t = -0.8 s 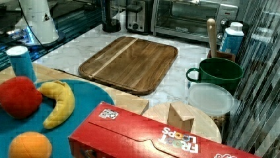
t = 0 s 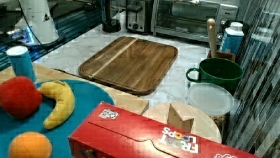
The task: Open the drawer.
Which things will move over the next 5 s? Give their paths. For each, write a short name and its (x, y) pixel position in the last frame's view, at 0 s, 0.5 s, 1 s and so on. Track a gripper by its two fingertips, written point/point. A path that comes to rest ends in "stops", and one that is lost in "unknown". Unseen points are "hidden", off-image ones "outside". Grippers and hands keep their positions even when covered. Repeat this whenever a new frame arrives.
wooden drawer with black handle: (63, 109) (63, 109) (63, 109) (63, 109) (63, 109) (63, 109) (63, 109) (63, 109) (69, 104) (77, 97) (84, 91)
black robot gripper: outside outside outside (109, 39)/(129, 33) (102, 58)/(123, 50) (95, 77)/(117, 68) (90, 82)/(113, 74) (84, 83)/(109, 78) (91, 79)/(115, 75) (100, 73)/(122, 69) (109, 68)/(130, 64)

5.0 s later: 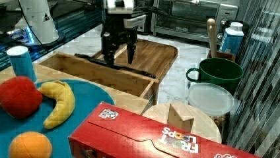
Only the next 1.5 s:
wooden drawer with black handle: (84, 91) (98, 81) (105, 75) (105, 75)
black robot gripper: (109, 68)/(130, 64) (119, 59)/(135, 55) (125, 53)/(138, 50) (125, 53)/(138, 49)

